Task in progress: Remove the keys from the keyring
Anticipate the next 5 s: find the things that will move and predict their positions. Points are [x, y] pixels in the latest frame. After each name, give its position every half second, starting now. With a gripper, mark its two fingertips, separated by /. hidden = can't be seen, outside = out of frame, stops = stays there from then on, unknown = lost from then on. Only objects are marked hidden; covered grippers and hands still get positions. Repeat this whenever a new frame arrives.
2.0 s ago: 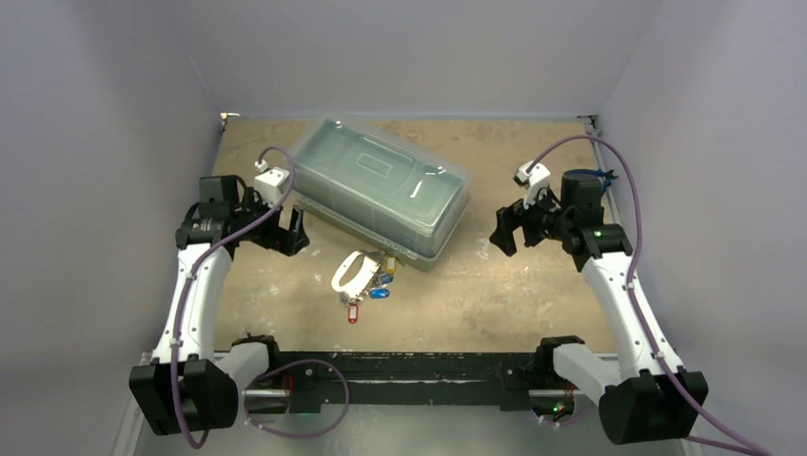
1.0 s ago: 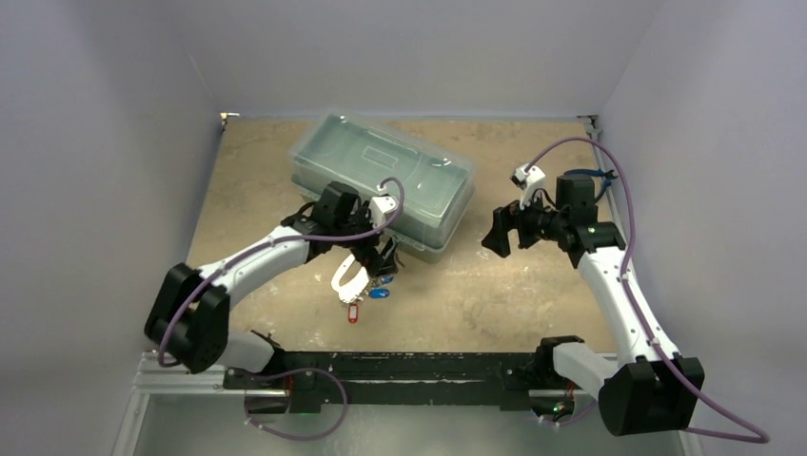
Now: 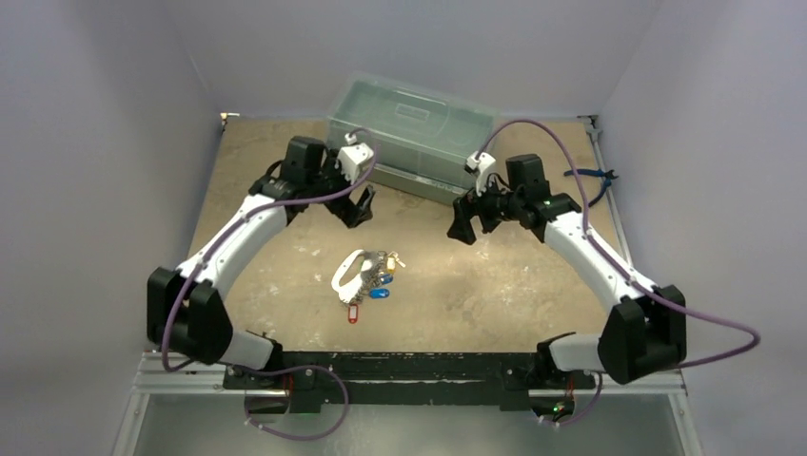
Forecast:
large metal keyring with tagged keys: [361, 278] [361, 278] [361, 278] [361, 280] [364, 293] [367, 302] stops
robot's left gripper: [349, 190]/[372, 216] [342, 238]/[361, 263] [356, 240]/[366, 255] [361, 248]/[367, 258] [360, 264]/[363, 268] [363, 272]/[364, 275] [359, 270]/[361, 273] [357, 267]/[360, 271] [356, 267]/[359, 271] [345, 257]/[348, 261] [338, 253]/[341, 256]
robot's right gripper: [448, 233]/[470, 212] [423, 200]/[446, 182] [421, 234]/[435, 221] [400, 274]/[405, 270] [386, 282]/[388, 281] [379, 277]/[384, 274] [377, 274]/[385, 269] [372, 289]/[379, 284] [376, 283]/[380, 272] [380, 289]/[381, 276] [379, 294]/[378, 282]

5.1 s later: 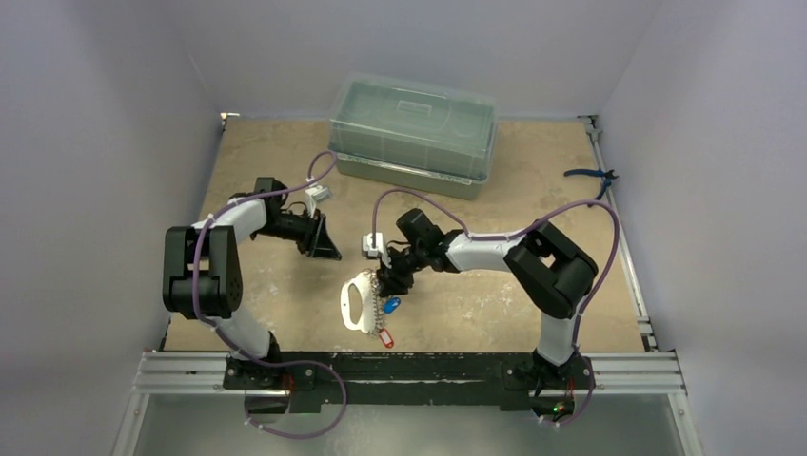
large metal keyring with tagged keys: [364, 305] [365, 310] [364, 310] [363, 306] [365, 298] [370, 290] [375, 284] [372, 277] [370, 272] [367, 266] [367, 263]
robot's left gripper: [338, 253]/[341, 256] [338, 253]/[341, 256] [338, 251]/[341, 255] [338, 251]/[341, 255] [337, 253]/[341, 261] [325, 241]/[338, 255] [333, 235]/[347, 249] [346, 240]/[361, 253] [355, 245]/[369, 257] [360, 249]/[369, 256] [363, 253]/[364, 254]
robot's right gripper: [379, 296]/[378, 284] [379, 302]/[377, 287] [375, 301]/[372, 290] [371, 291]/[371, 290] [370, 284]/[370, 283] [371, 269]/[371, 268] [371, 263]/[371, 263] [367, 249]/[367, 248] [367, 241]/[367, 241] stops

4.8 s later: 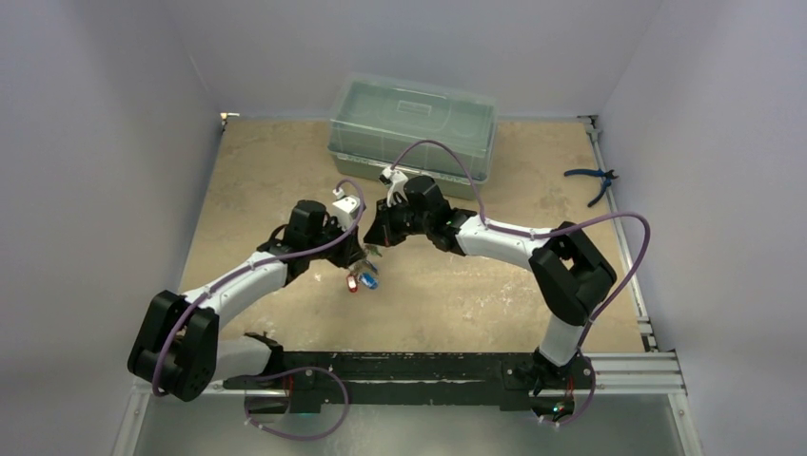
large metal keyring with tagged keys: [366, 262] [370, 266] [374, 271] [364, 288] [357, 283] [356, 282] [352, 283] [356, 257] [363, 235] [380, 231] [424, 264]
robot's left gripper: [362, 253]/[363, 254] [364, 256]/[365, 257] [368, 255]/[368, 256] [368, 256]/[369, 257] [355, 242]/[360, 250] [332, 255]/[346, 256] [347, 262]/[353, 263] [353, 246]/[354, 247] [356, 211]/[357, 212] [354, 217]/[358, 220] [318, 213]/[332, 225]
robot's right gripper: [365, 238]/[365, 238] [361, 237]/[374, 228] [398, 239]/[408, 212] [387, 274]/[395, 247] [386, 253]/[397, 235] [373, 281]/[380, 274] [365, 281]/[371, 277] [383, 251]/[393, 243] [376, 236]/[381, 225] [378, 232]/[379, 232] [437, 269]/[438, 268]

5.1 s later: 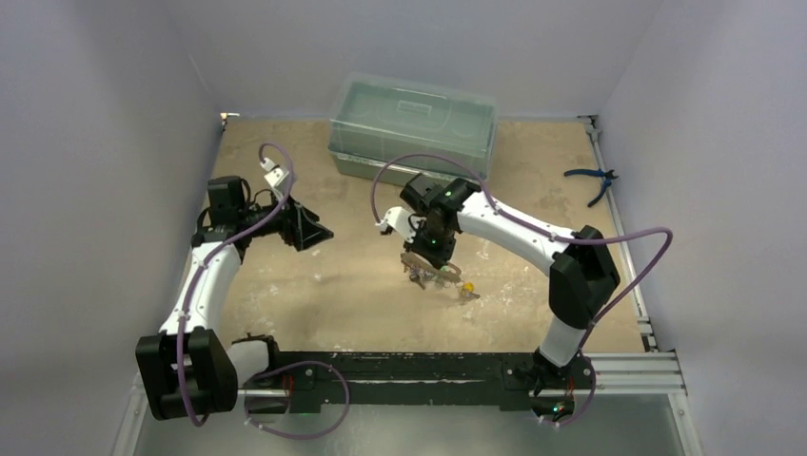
large metal keyring with tagged keys: [431, 270] [406, 285] [396, 293] [393, 298] [397, 300] [404, 287] [400, 285] [401, 279] [402, 276] [409, 276] [405, 287]
robot's left gripper: [320, 217]/[333, 231] [338, 241]/[337, 272] [358, 263]/[344, 299] [374, 278]/[355, 309] [369, 291]/[361, 301] [365, 287]/[361, 297] [374, 273]/[372, 296] [375, 280]/[374, 293] [375, 284]/[375, 286] [372, 282]/[372, 284] [362, 280]/[362, 282]
robot's right gripper: [437, 265]/[438, 264] [416, 267]/[416, 267] [410, 293]/[410, 293] [397, 292]/[397, 291] [405, 294]/[405, 294] [414, 281]/[414, 281] [410, 280]/[410, 279] [410, 274]/[410, 274] [412, 271]/[412, 271] [420, 272]/[420, 272] [414, 281]/[414, 280]

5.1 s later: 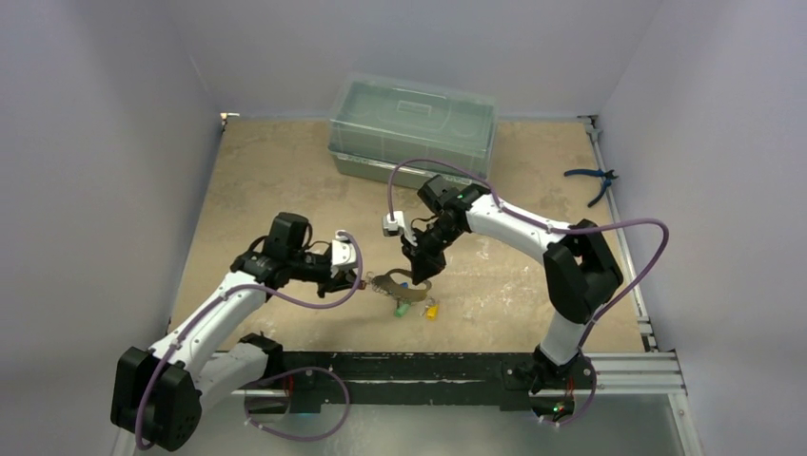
large metal keyring with tagged keys: [403, 290] [387, 287] [374, 283] [366, 281] [362, 279] [360, 272] [368, 272] [369, 265] [366, 266] [362, 265] [371, 266]
robot's left gripper: [362, 282]/[362, 284] [357, 284]/[357, 286] [352, 269]/[351, 271] [356, 253]/[354, 254] [357, 249]/[356, 251] [356, 248]/[355, 250] [354, 239]/[354, 241] stops
robot's right gripper: [413, 282]/[413, 279] [401, 276]/[401, 261] [385, 257]/[383, 242] [380, 254]/[376, 236] [374, 265]/[371, 249] [370, 260]/[369, 246] [371, 256]/[372, 243] [368, 251]/[369, 241] [365, 249]/[365, 243] [363, 249]/[364, 240] [366, 240]/[367, 237]

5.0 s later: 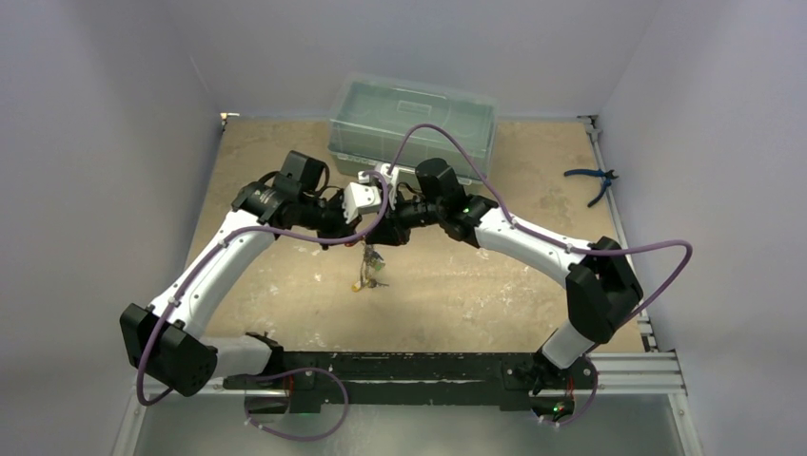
robot's left gripper: [358, 238]/[358, 240] [358, 238]/[358, 240] [352, 238]/[353, 239] [354, 245]/[354, 247] [355, 254]/[355, 256] [355, 249]/[356, 251] [358, 253]/[358, 255] [356, 246]/[356, 247] [354, 238]/[355, 239] [348, 223]/[348, 225] [347, 221]/[347, 223]

